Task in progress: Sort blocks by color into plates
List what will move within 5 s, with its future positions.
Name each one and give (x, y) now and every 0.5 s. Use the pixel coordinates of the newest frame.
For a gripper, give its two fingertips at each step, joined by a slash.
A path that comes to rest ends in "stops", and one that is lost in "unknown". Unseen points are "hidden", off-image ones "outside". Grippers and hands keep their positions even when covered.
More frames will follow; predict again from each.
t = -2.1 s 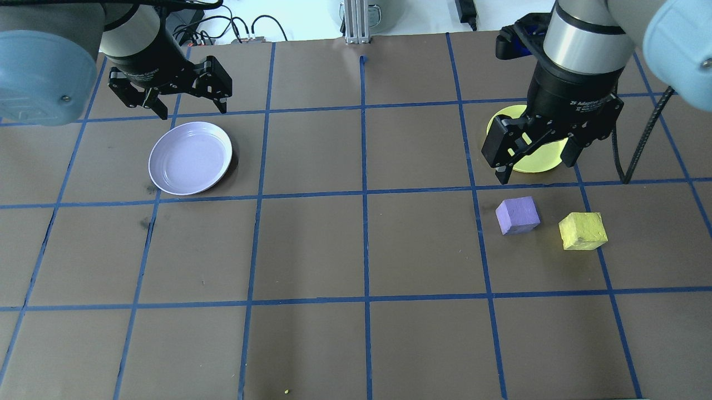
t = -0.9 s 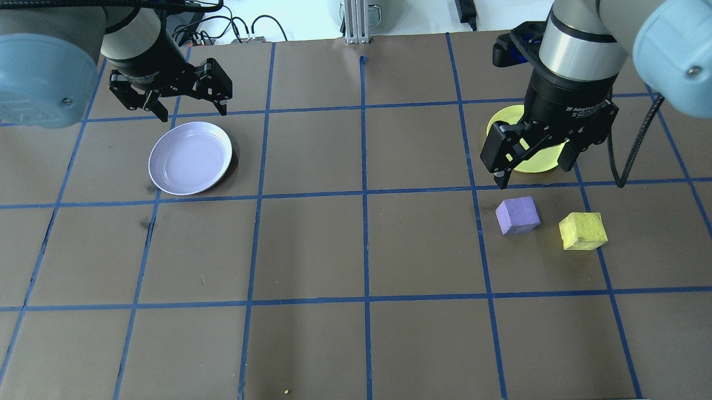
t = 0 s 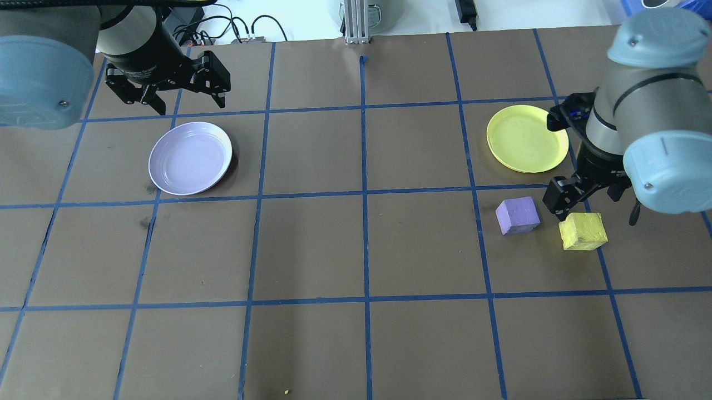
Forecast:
yellow block: (583, 231) (583, 231) (583, 231) (584, 216) (576, 170) (553, 140) (538, 132) (532, 131) stops
right gripper: (561, 219)/(615, 200) (576, 242)/(624, 232) (569, 240)/(610, 230) (569, 223)/(608, 212) (564, 176)/(598, 160) (541, 148)/(572, 132) (526, 140)/(560, 124) (517, 155)/(557, 141) (509, 194)/(552, 183) (506, 224)/(546, 217) (503, 229)/(533, 223)

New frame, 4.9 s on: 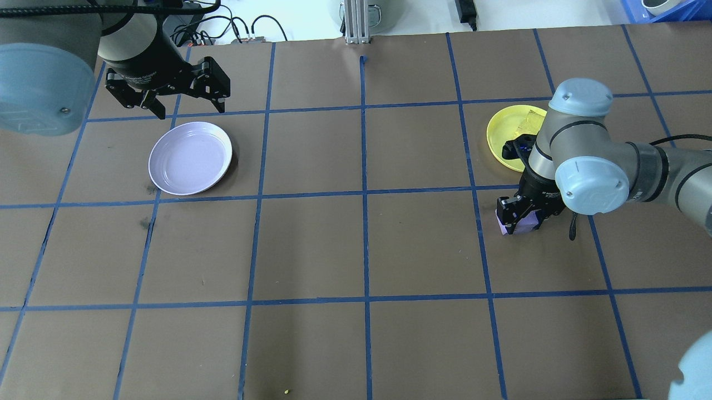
purple block: (517, 216) (495, 209) (383, 219) (302, 230) (290, 230) (285, 230) (285, 230) (285, 230) (285, 230) (284, 230) (278, 224)
left gripper: (162, 118)/(221, 111) (164, 118)/(222, 111) (165, 123)/(224, 116) (168, 135)/(227, 128) (168, 136)/(227, 129) (180, 151)/(237, 145) (207, 188)/(260, 182) (231, 215)/(280, 208) (249, 227)/(295, 222) (257, 231)/(299, 226) (259, 228)/(293, 225)
right gripper: (508, 231)/(538, 224) (483, 223)/(512, 218) (368, 232)/(397, 232) (288, 241)/(318, 242) (275, 230)/(316, 233) (332, 210)/(382, 215) (446, 191)/(509, 195) (487, 181)/(557, 186) (494, 178)/(566, 184) stops

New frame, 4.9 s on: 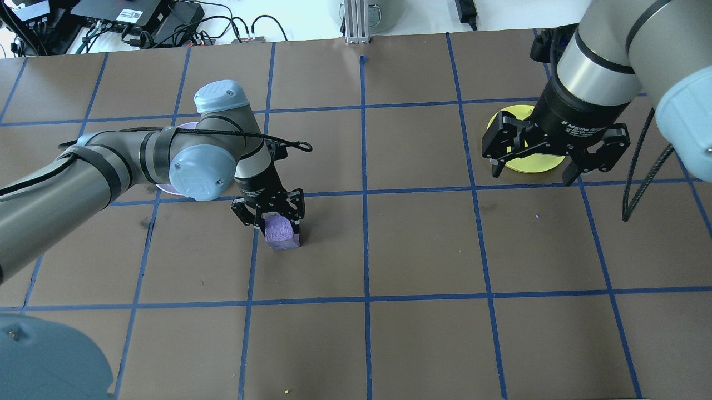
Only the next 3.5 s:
purple block: (281, 230) (266, 207) (226, 163) (195, 143) (186, 146) (184, 151) stops
left gripper: (264, 234)/(297, 231) (246, 208)/(280, 205) (204, 162)/(239, 161) (174, 141)/(206, 144) (166, 143)/(197, 146) (157, 143)/(196, 142) (148, 134)/(194, 126) (157, 111)/(212, 103)

